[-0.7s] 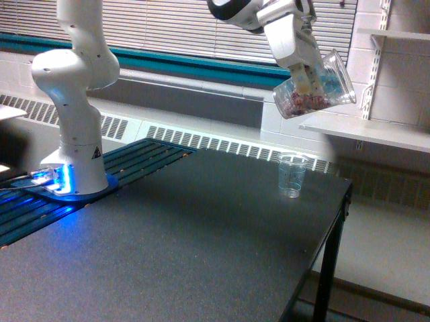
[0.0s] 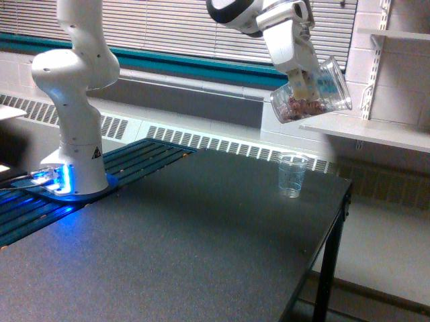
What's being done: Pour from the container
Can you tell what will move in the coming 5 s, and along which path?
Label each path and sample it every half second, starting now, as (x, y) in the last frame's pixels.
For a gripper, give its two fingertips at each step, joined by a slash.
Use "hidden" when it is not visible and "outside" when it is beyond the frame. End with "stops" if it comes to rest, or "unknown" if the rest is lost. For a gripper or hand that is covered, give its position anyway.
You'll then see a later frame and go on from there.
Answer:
clear plastic container: (312, 92) (311, 97) (309, 103) (298, 108) (278, 114) (271, 121) (272, 126) (274, 130) (268, 132) (265, 132) (266, 136)
red beads: (303, 109) (302, 113) (301, 117) (291, 120) (271, 125) (265, 131) (266, 135) (267, 138) (261, 140) (258, 140) (258, 143)
gripper: (308, 100)/(309, 100) (319, 100)/(319, 100) (321, 108)/(321, 108) (297, 111)/(296, 111) (275, 118)/(274, 118) (270, 124)/(269, 124) (265, 130)/(264, 130) (276, 132)/(275, 131) (265, 134)/(264, 133) (263, 134)/(262, 133) (265, 136)/(264, 136)

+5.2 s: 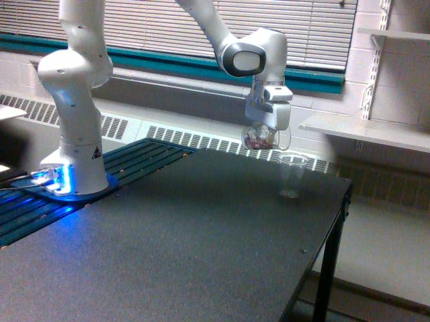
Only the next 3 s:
clear plastic container: (267, 137) (271, 140) (275, 139) stops
red beads: (259, 144) (263, 146) (265, 144) (265, 140) (267, 140) (272, 142) (285, 169)
gripper: (266, 138)/(265, 137) (270, 141)/(269, 140) (273, 140)/(272, 139) (273, 136)/(271, 135) (273, 135)/(271, 134) (272, 136)/(270, 135) (275, 138)/(273, 136)

